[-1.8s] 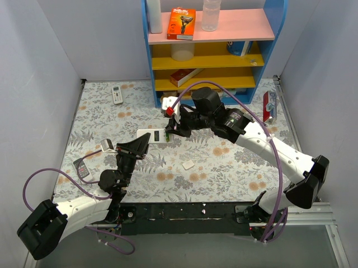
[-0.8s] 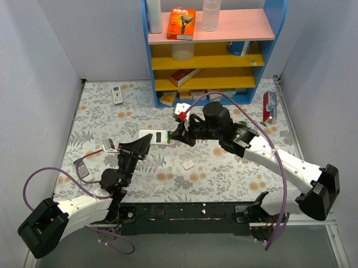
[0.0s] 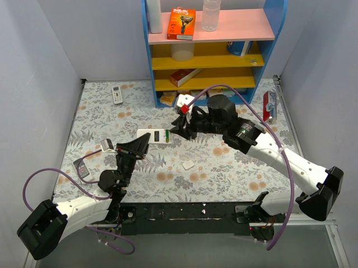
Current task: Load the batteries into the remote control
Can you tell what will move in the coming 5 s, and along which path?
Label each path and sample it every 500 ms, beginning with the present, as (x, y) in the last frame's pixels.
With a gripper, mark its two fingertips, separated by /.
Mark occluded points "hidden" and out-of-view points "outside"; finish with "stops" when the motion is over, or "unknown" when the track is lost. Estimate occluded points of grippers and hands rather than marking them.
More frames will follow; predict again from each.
white remote control: (154, 136) (154, 136) (154, 136) (157, 137) (158, 139) (160, 141) (162, 143) (161, 143) (162, 146) (163, 152) hidden
green battery: (167, 136) (167, 136) (167, 136) (169, 138) (171, 142) (173, 146) (174, 149) (174, 148) (173, 151) (173, 158) (181, 159)
robot's left gripper: (150, 133)/(149, 132) (150, 133)/(149, 132) (150, 133)/(149, 132) (152, 134)/(151, 133) (154, 135)/(153, 134) (156, 136)/(155, 135) (158, 137)/(157, 137) (157, 137)/(156, 136) (158, 138)/(159, 137) (162, 145)/(164, 145) (174, 144)/(177, 145)
robot's right gripper: (169, 130)/(171, 124) (166, 132)/(167, 126) (166, 130)/(166, 128) (168, 132)/(168, 132) (171, 135)/(171, 135) (172, 138)/(172, 138) (171, 142)/(171, 142) (171, 140)/(172, 138) (181, 144)/(186, 140) (186, 154)/(192, 152) (190, 159)/(196, 157)

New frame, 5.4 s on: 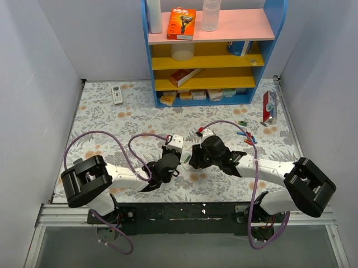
white remote control: hidden hidden (166, 157) (166, 160) (166, 163) (166, 166) (165, 166) stops
small white battery cover: (188, 166) (188, 166) (188, 166) hidden hidden hidden hidden hidden hidden (197, 160) (197, 160)
robot's left gripper: (174, 144)/(178, 145) (163, 145)/(166, 145) (163, 151)/(166, 149) (159, 156)/(162, 154) (155, 163)/(161, 158) (158, 166)/(171, 156) (145, 167)/(159, 155) (133, 158)/(147, 147) (134, 157)/(149, 146) (139, 160)/(155, 153) (141, 158)/(158, 152)
robot's right gripper: (189, 162)/(195, 160) (192, 159)/(201, 157) (190, 160)/(198, 158) (185, 167)/(197, 160) (190, 166)/(201, 159) (201, 167)/(213, 160) (175, 173)/(185, 162) (172, 174)/(181, 161) (180, 161)/(189, 150) (186, 148)/(193, 145) (188, 153)/(193, 153)

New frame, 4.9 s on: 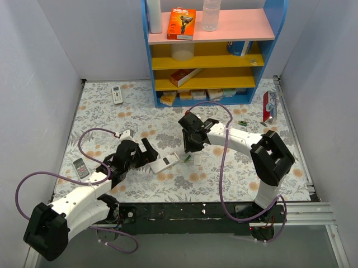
white remote control: (165, 163) (165, 163) (165, 163) (165, 163) (169, 163) (174, 164) (177, 164) (180, 162) (189, 160) (190, 160) (185, 160)
green battery: (187, 159) (187, 160) (188, 161) (193, 161) (197, 156) (201, 151) (205, 146) (199, 147) (202, 147) (200, 149) (195, 152)
robot's left gripper: (141, 159)/(157, 152) (143, 156)/(160, 151) (144, 156)/(160, 151) (146, 153)/(164, 150) (153, 156)/(171, 160) (162, 160)/(173, 165) (173, 158)/(188, 168) (165, 163)/(180, 171) (177, 163)/(186, 168) (180, 162)/(187, 169) (173, 162)/(182, 168)
robot's right gripper: (187, 151)/(192, 151) (189, 156)/(192, 156) (189, 156)/(189, 156) (192, 156)/(192, 156) (188, 145)/(188, 145) (194, 142)/(195, 142) (204, 139)/(204, 139) (197, 140)/(197, 140) (200, 140)/(200, 140) (199, 146)/(199, 146) (193, 146)/(193, 146)

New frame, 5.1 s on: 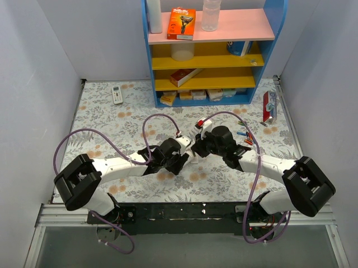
small white battery cover: (195, 159) (195, 159) (195, 159) (195, 159) hidden (218, 163) stops
robot's right gripper: (192, 147)/(192, 146) (189, 146)/(189, 146) (187, 149)/(187, 148) (188, 150)/(188, 149) (185, 149)/(185, 149) (186, 151)/(186, 151) (186, 151)/(186, 151) (187, 153)/(187, 153) (190, 155)/(191, 155) (191, 153)/(194, 151) (186, 151)/(189, 149)

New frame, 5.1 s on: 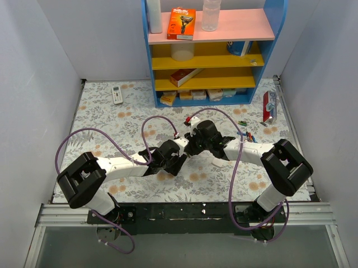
robot's right gripper: (184, 149)/(187, 147) (185, 148)/(187, 146) (186, 149)/(187, 148) (186, 149)/(187, 148) (185, 149)/(186, 149) (185, 151)/(186, 151) (186, 153)/(187, 152) (185, 153)/(186, 153) (186, 154)/(187, 153) (187, 157)/(190, 156) (187, 159)/(190, 158)

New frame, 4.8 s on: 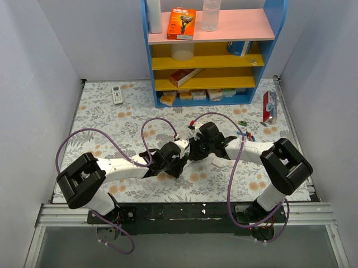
green battery: (188, 155) (188, 154) (188, 154) (188, 153) (188, 153) (188, 154) (189, 156) (184, 173) (178, 195) (171, 208) (172, 209)
robot's left gripper: (172, 164)/(181, 170) (172, 162)/(181, 167) (171, 162)/(180, 168) (172, 162)/(181, 168) (172, 162)/(181, 168) (172, 162)/(181, 168) (172, 164)/(181, 170) (171, 164)/(180, 169) (168, 160)/(181, 168) (163, 147)/(182, 154) (135, 132)/(156, 133)
robot's right gripper: (189, 158)/(191, 157) (187, 159)/(191, 157) (186, 149)/(188, 148) (183, 147)/(184, 146) (183, 147)/(183, 146) (184, 148)/(184, 148) (186, 150)/(186, 150) (189, 155)/(189, 155) (194, 152)/(202, 148) (215, 142)/(229, 140) (247, 128)/(255, 131)

